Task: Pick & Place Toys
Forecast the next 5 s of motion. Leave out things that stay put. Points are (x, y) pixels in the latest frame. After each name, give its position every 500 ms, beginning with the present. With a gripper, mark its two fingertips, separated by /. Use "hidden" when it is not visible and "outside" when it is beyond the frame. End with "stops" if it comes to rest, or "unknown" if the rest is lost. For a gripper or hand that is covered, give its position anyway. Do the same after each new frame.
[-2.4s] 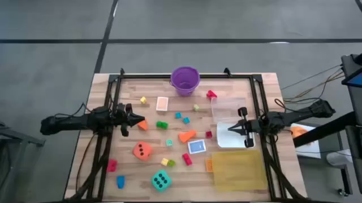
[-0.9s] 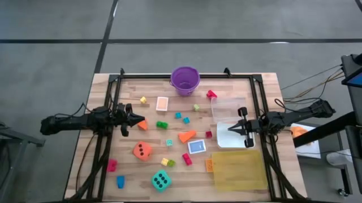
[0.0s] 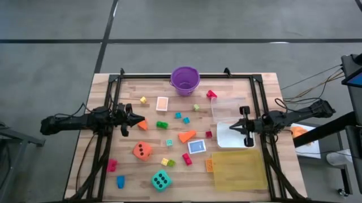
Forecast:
robot's left gripper: (145, 119)/(145, 120) (145, 118)/(145, 118) (143, 107)/(143, 107) (138, 101)/(138, 101) (140, 101)/(140, 102) (138, 109)/(142, 113) (135, 118)/(145, 123) (138, 120)/(147, 129) (137, 119)/(147, 128) (138, 120)/(146, 130) (138, 122)/(146, 132)
robot's right gripper: (229, 128)/(229, 128) (238, 103)/(238, 103) (235, 95)/(236, 95) (228, 86)/(228, 86) (224, 83)/(224, 83) (222, 87)/(224, 84) (219, 89)/(225, 83) stops

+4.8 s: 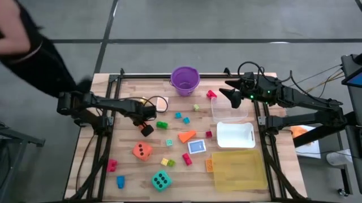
orange wedge block: (143, 124) hidden hidden (152, 124) (158, 122) (168, 118) (168, 118) (179, 115) (184, 114) stops
robot's left gripper: (138, 121)/(146, 131) (141, 123)/(147, 131) (141, 124)/(147, 130) (144, 127)/(150, 133) (167, 124)/(166, 127) (170, 124)/(167, 126) (172, 122)/(167, 124) (184, 121)/(180, 123) (188, 118)/(182, 121) stops
robot's right gripper: (219, 90)/(224, 83) (219, 90)/(224, 83) (219, 90)/(224, 83) (218, 91)/(223, 83) (210, 99)/(211, 85) (195, 107)/(192, 93) (185, 114)/(178, 101) (187, 120)/(179, 106) (187, 121)/(178, 108) (185, 119)/(181, 112) (185, 119)/(181, 114)

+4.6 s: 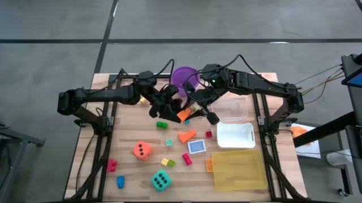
orange wedge block: (184, 114) (184, 114) (187, 112) (194, 95) (214, 88) hidden hidden hidden (228, 111) stops
robot's left gripper: (187, 118)/(181, 121) (189, 117)/(181, 120) (181, 110)/(175, 112) (167, 106)/(167, 110) (152, 108)/(157, 112) (143, 111)/(150, 116) (140, 112)/(147, 118) stops
robot's right gripper: (185, 119)/(181, 113) (185, 119)/(182, 114) (190, 116)/(187, 111) (196, 101)/(195, 96) (214, 93)/(217, 90) (227, 104)/(231, 102) (231, 109)/(234, 107) (231, 113)/(233, 110) (230, 114)/(231, 111) stops

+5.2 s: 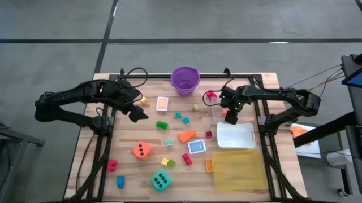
robot's left gripper: (140, 111)/(147, 117) (140, 111)/(148, 117) (140, 111)/(148, 117) (140, 111)/(147, 117) (140, 117)/(146, 124) (129, 130)/(135, 140) (119, 145)/(129, 153) (111, 157)/(120, 167) (114, 168)/(126, 177) (116, 176)/(130, 182) (116, 179)/(129, 183)
robot's right gripper: (229, 116)/(230, 112) (229, 117)/(230, 112) (228, 117)/(230, 112) (227, 111)/(229, 106) (220, 99)/(224, 96) (208, 101)/(211, 98) (207, 102)/(210, 98) (207, 102)/(210, 99) (207, 106)/(209, 101) (206, 111)/(208, 106) (206, 116)/(207, 111)

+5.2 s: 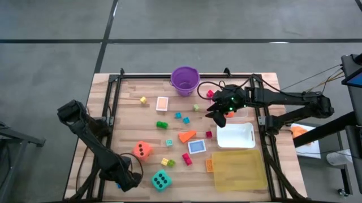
blue toy block: (120, 182) hidden hidden hidden hidden (145, 161) (159, 136) (170, 118) (174, 110) (174, 103) (176, 101)
robot's left gripper: (115, 180)/(129, 184) (116, 181)/(129, 184) (120, 181)/(127, 183) (122, 180)/(126, 182) (129, 178)/(133, 179) (144, 159)/(147, 159) (162, 130)/(164, 130) (169, 118)/(171, 118) (174, 108)/(175, 108) (174, 102)/(175, 103) (175, 101)/(175, 102)
robot's right gripper: (206, 116)/(207, 111) (205, 116)/(206, 111) (205, 116)/(206, 111) (205, 116)/(206, 111) (203, 118)/(204, 113) (197, 112)/(196, 106) (197, 105)/(196, 99) (196, 108)/(195, 95) (186, 103)/(188, 91) (179, 110)/(181, 103) (177, 109)/(179, 103)

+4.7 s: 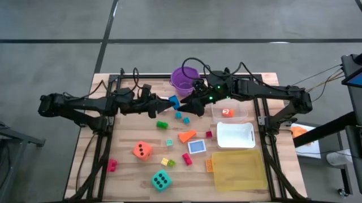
blue toy block: (174, 102) (177, 100) (179, 98) (179, 100) (179, 102) (179, 104) (179, 105) (186, 98) (196, 86) hidden hidden
robot's left gripper: (174, 102)/(175, 104) (178, 101)/(178, 103) (179, 99)/(179, 100) (180, 104)/(179, 106) (180, 104)/(180, 106) (180, 103)/(179, 105) (180, 106)/(180, 109) (177, 105)/(175, 105) (161, 107)/(165, 108) (154, 109)/(159, 111) (146, 114)/(154, 117)
robot's right gripper: (178, 110)/(181, 103) (177, 108)/(178, 103) (178, 107)/(178, 104) (179, 111)/(179, 106) (180, 111)/(180, 108) (180, 111)/(180, 108) (180, 111)/(180, 109) (182, 108)/(182, 106) (197, 92)/(199, 90) (220, 100)/(224, 98) (220, 108)/(223, 107)

